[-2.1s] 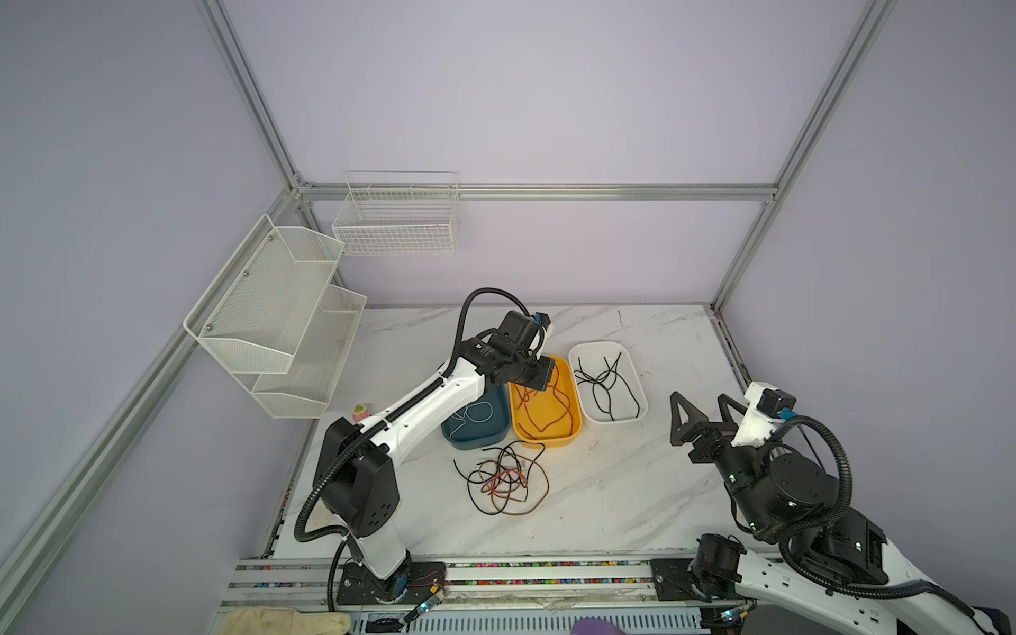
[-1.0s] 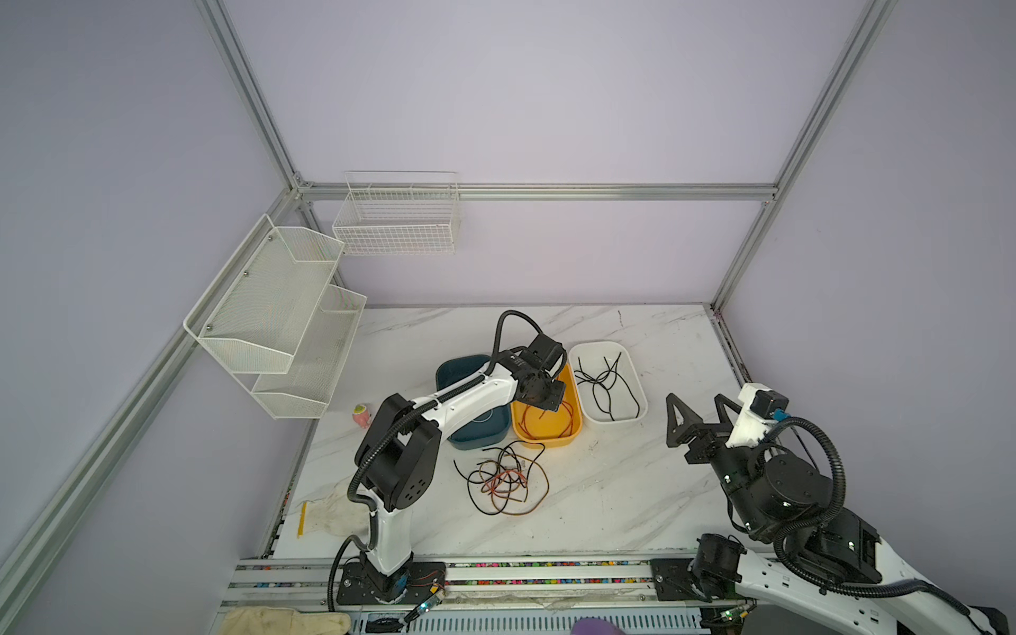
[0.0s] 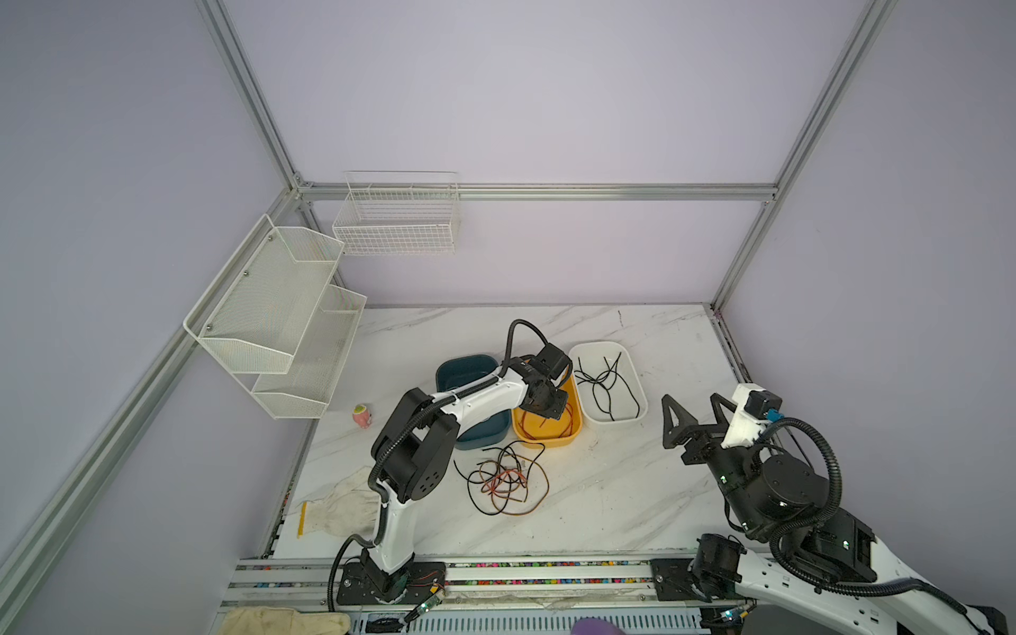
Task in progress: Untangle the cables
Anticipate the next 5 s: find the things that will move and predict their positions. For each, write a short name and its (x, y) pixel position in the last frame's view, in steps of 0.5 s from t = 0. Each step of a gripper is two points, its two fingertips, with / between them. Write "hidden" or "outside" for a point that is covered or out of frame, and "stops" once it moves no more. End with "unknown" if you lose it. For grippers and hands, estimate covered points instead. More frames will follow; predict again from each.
red cable: (505, 475) (505, 475) (505, 475) (505, 475) (505, 475) (505, 475) (505, 475) (505, 475) (508, 470) (516, 457) (527, 438)
robot's left gripper: (552, 409)/(553, 409) (545, 403)/(557, 407) (538, 379)/(561, 388) (491, 344)/(533, 365) (428, 393)/(474, 409) (417, 391)/(465, 402) (417, 391)/(465, 401) (417, 391)/(466, 401) (418, 391)/(467, 402) (422, 391)/(470, 403) (429, 393)/(476, 407)
robot's right gripper: (662, 397)/(709, 395) (662, 397)/(709, 395) (661, 397)/(707, 395) (591, 407)/(635, 392) (531, 456)/(562, 437) (516, 471)/(534, 459) (514, 472)/(526, 464) (517, 473)/(523, 469) (523, 465)/(525, 464) (529, 452)/(531, 450) (545, 437)/(547, 436)

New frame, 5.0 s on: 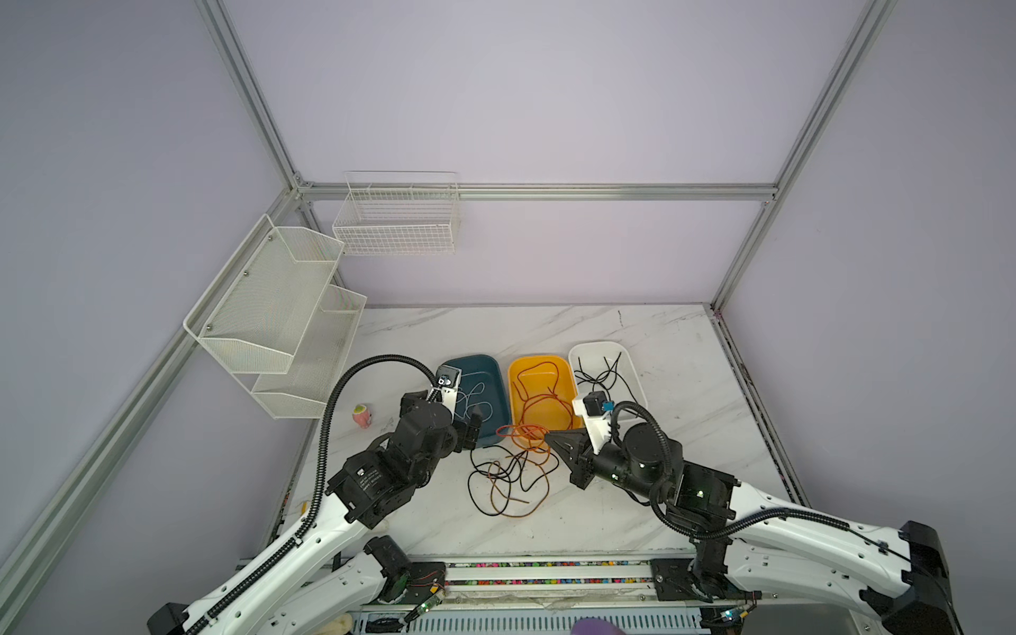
red cable: (527, 438) (544, 413) (549, 400) (544, 408) stops
robot's right gripper: (545, 437)/(547, 436) (564, 414)/(566, 413) (565, 399)/(567, 399) (555, 406)/(557, 406) (550, 411)/(555, 410) (540, 410)/(555, 406) (507, 470)/(520, 456) (500, 503)/(511, 488) (497, 502)/(505, 491) (499, 496)/(501, 494) (500, 477)/(501, 475)

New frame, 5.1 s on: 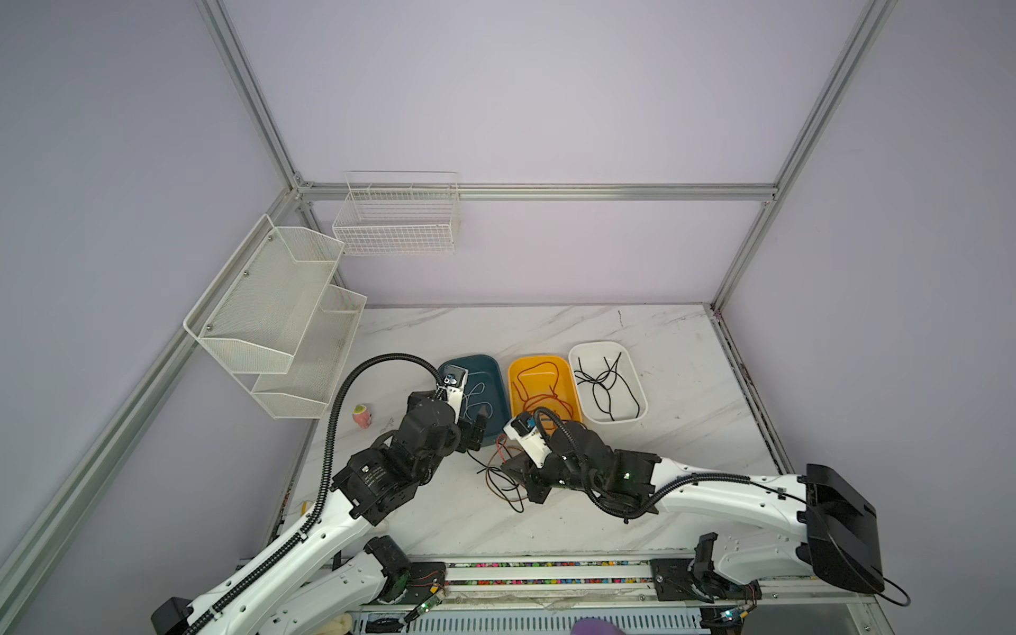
red cable: (514, 468) (522, 444) (535, 407) (543, 384) (548, 371) (548, 376) (546, 394) (546, 403) (545, 409) stops
robot's right gripper: (502, 470)/(504, 468) (523, 441)/(524, 439) (537, 407)/(538, 405) (542, 386)/(543, 384) (546, 360)/(548, 359) (545, 360)/(546, 358) (539, 380)/(541, 379) (541, 394)/(543, 393) (541, 406)/(543, 406) (536, 402)/(540, 401) (533, 382)/(549, 379)

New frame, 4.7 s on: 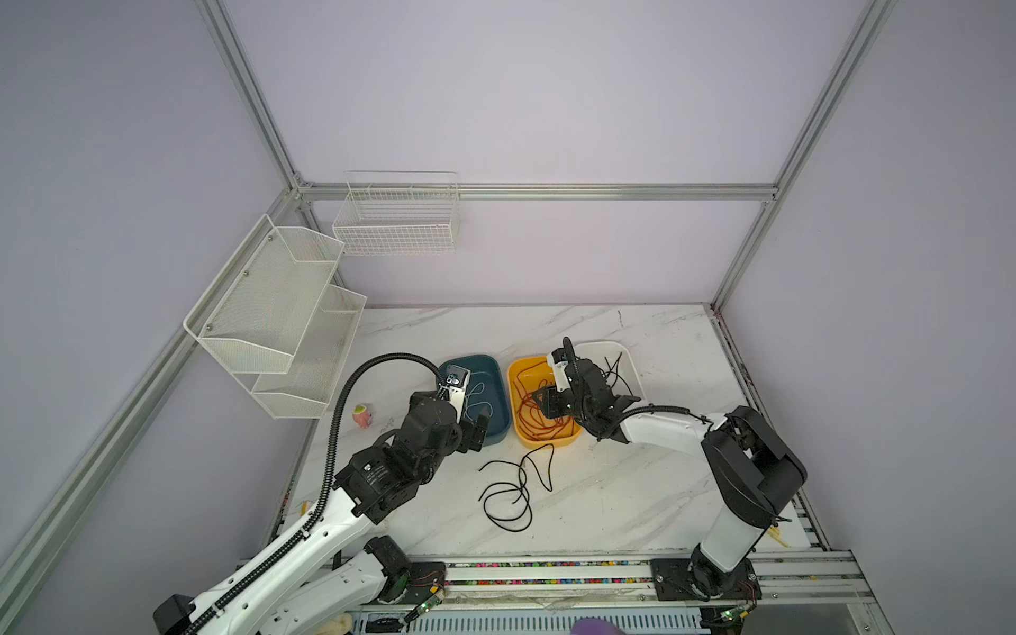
black cable: (527, 478) (527, 478) (527, 478) (527, 478) (527, 478) (527, 478) (528, 468) (537, 450) (564, 417) (594, 383) (618, 364)
robot's left gripper: (439, 393)/(484, 409) (440, 394)/(485, 410) (455, 411)/(496, 429) (452, 420)/(493, 438) stops
robot's right gripper: (533, 395)/(544, 393) (538, 376)/(556, 372) (543, 432)/(562, 421) (531, 483)/(551, 467) (537, 481)/(550, 472) (539, 477)/(543, 475) (544, 463)/(546, 462) (551, 454)/(553, 452) (567, 427)/(569, 425) (609, 380)/(611, 380) (635, 357)/(637, 358)

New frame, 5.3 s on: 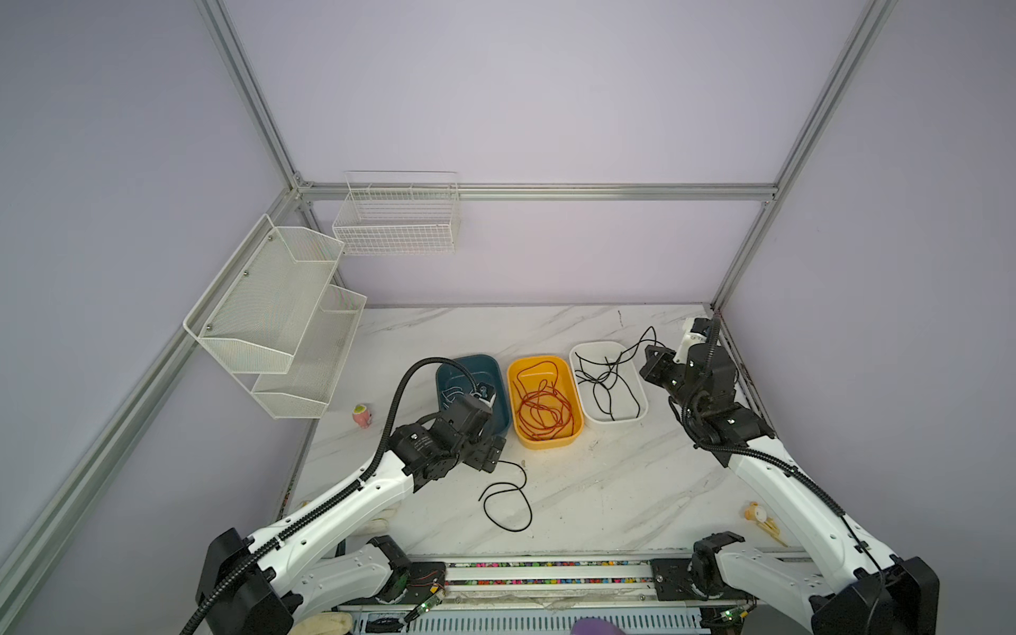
black cable: (627, 359) (623, 362) (612, 368) (607, 375) (606, 384) stops
robot's left gripper: (457, 426)/(497, 444) (457, 426)/(497, 444) (457, 426)/(497, 445) (458, 427)/(497, 446) (458, 427)/(497, 447) (458, 428)/(497, 448) (458, 429)/(497, 448) (459, 430)/(498, 449) (463, 452)/(504, 462) (460, 509)/(502, 507) (467, 518)/(505, 512)
robot's right gripper: (648, 348)/(650, 349) (642, 349)/(644, 350) (626, 359)/(627, 360) (612, 364)/(614, 365) (607, 374)/(609, 375) (605, 381)/(606, 382) (606, 377)/(611, 380) (608, 368)/(621, 376) (611, 367)/(632, 375) (614, 366)/(640, 375) (614, 369)/(642, 378)

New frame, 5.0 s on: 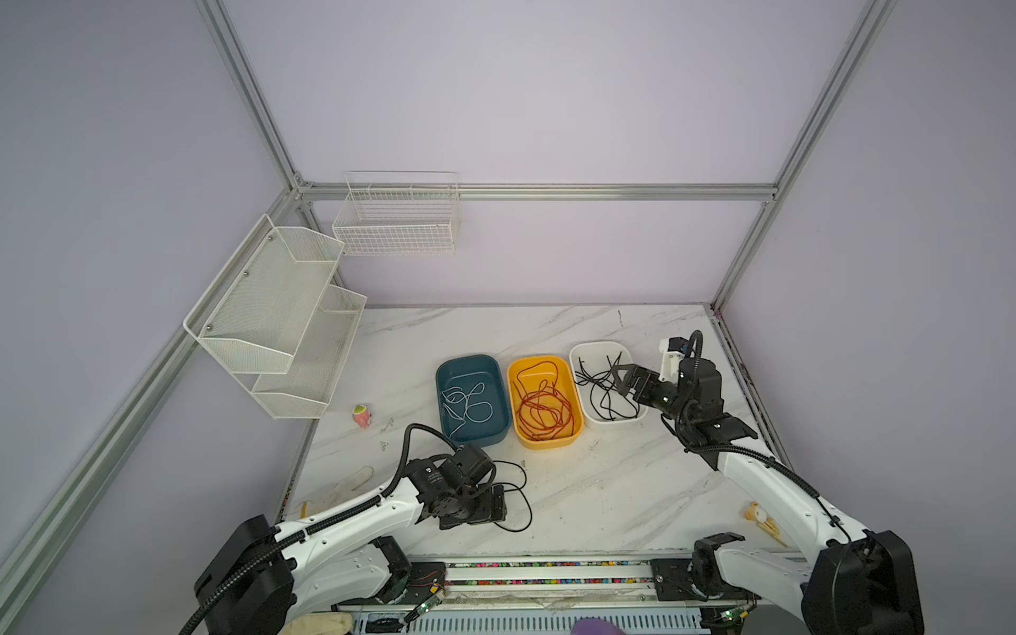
black cable: (505, 497) (507, 498) (511, 501) (511, 498) (520, 468) (541, 425) (584, 379) (603, 379) (608, 383) stops
robot's left gripper: (466, 519)/(505, 512) (482, 517)/(499, 514) (491, 515)/(492, 515) (486, 513)/(487, 513) (495, 477)/(496, 477) (513, 424)/(514, 424) (556, 384)/(557, 384) (578, 379)/(579, 379) (586, 383)/(587, 383) (593, 383)/(593, 383) (596, 379)/(597, 380)
robot's right gripper: (613, 369)/(642, 378) (614, 369)/(643, 377) (614, 368)/(643, 377) (614, 368)/(643, 377) (621, 366)/(650, 375) (639, 362)/(666, 372) (688, 359)/(721, 370) (703, 378)/(744, 391) (722, 387)/(764, 402) stops

